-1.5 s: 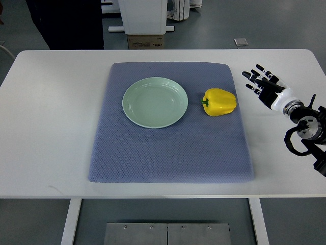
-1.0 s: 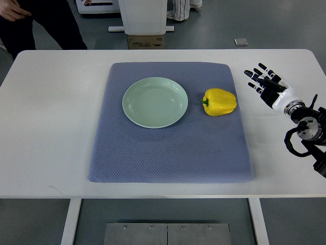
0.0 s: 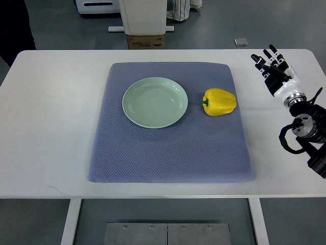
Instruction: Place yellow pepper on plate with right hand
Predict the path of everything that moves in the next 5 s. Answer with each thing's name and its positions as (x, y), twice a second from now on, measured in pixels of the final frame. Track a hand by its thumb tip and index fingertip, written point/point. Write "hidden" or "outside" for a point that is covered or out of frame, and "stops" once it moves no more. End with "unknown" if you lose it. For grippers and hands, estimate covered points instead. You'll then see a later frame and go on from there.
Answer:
yellow bell pepper: (220, 102) (220, 102) (220, 102) (220, 102) (220, 102) (218, 101) (213, 98) (209, 91) (188, 89) (174, 97) (168, 99)
right robot hand: (252, 56)/(270, 45) (240, 67)/(252, 43) (228, 78)/(234, 41) (220, 91)/(219, 47) (217, 107)/(210, 65) (213, 119)/(201, 81) (205, 112)/(195, 87) (199, 105)/(191, 81) (178, 104)/(168, 80) (164, 111)/(155, 87) (159, 112)/(149, 89)

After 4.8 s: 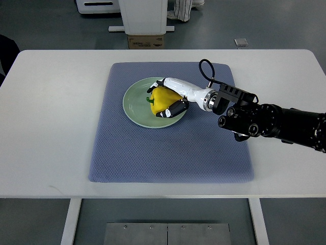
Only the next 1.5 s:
yellow bell pepper: (166, 101) (169, 96) stops
right robot hand: (156, 115)/(148, 91) (161, 109)/(150, 81) (155, 105)/(150, 58) (148, 92)/(153, 44)

